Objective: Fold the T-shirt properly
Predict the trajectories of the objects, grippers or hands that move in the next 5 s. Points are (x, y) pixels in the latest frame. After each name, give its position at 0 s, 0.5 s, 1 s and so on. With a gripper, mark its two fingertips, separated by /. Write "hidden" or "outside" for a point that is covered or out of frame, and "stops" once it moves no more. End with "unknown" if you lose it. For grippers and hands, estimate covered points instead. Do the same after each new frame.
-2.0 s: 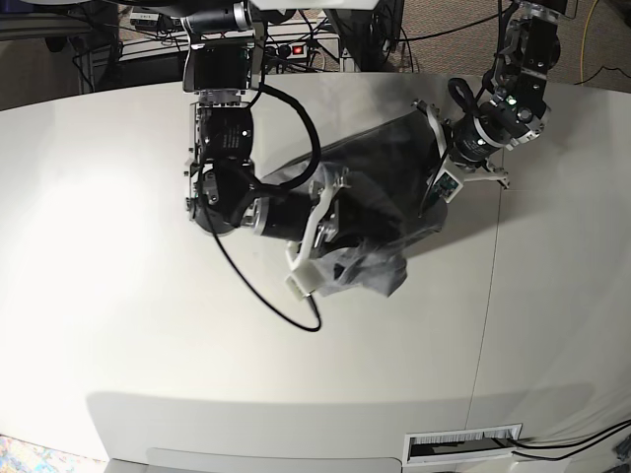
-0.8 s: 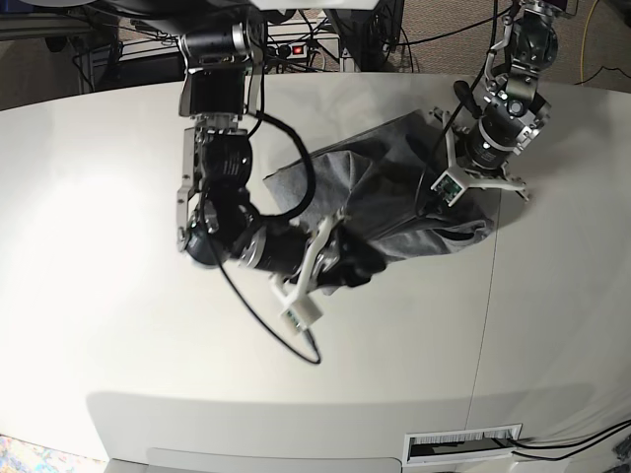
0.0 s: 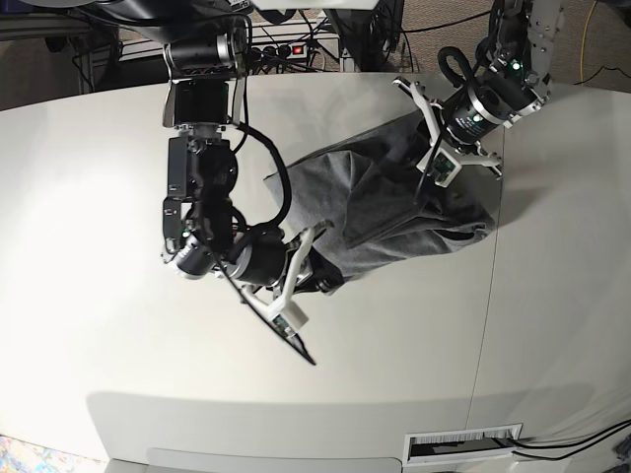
grey T-shirt: (381, 197) (383, 196) (392, 200) (406, 196) (409, 195) (409, 195) (418, 197) (431, 218) (442, 225) (441, 226) (440, 234)
robot's left gripper: (405, 170)/(405, 169) (413, 152)/(412, 152) (436, 163)/(435, 163) (489, 213)/(489, 213) (451, 189)/(450, 189) (400, 157)/(399, 157) (418, 162)/(417, 162) (476, 204)/(476, 203) (512, 241)/(511, 241) (455, 256)/(455, 255) (418, 214)/(417, 214)
robot's right gripper: (335, 269)/(333, 270) (374, 230)/(374, 231) (415, 177)/(415, 177) (372, 241)/(371, 241) (354, 263)/(353, 263) (338, 269)/(338, 269) (345, 237)/(345, 238) (345, 199)/(345, 200) (361, 206)/(361, 206) (300, 243)/(300, 243) (256, 260)/(256, 260)

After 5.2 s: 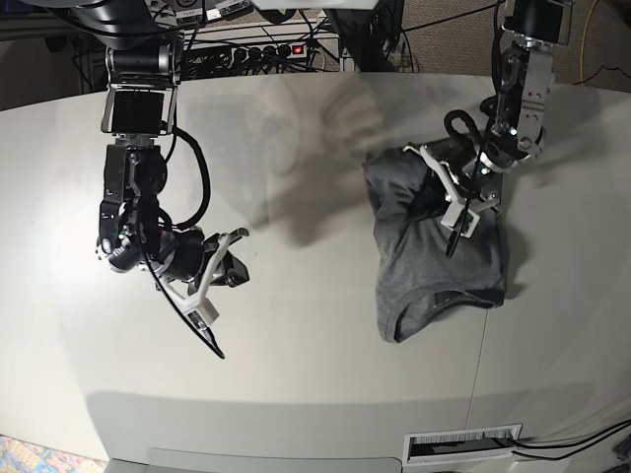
grey T-shirt: (440, 237) (479, 279) (487, 282) stops
robot's left gripper: (417, 216)/(417, 216) (466, 265)/(466, 265) (481, 271)/(480, 271) (447, 251)/(446, 250) (460, 176)/(459, 176) (497, 88)/(496, 88) (491, 25)/(490, 25) outside outside outside outside
robot's right gripper: (242, 266)/(242, 267) (242, 261)/(242, 261) (243, 262)/(243, 262) (225, 246)/(224, 246) (186, 181)/(186, 181) (137, 103)/(136, 103) (144, 1)/(143, 2) outside outside outside (247, 3)/(247, 3)

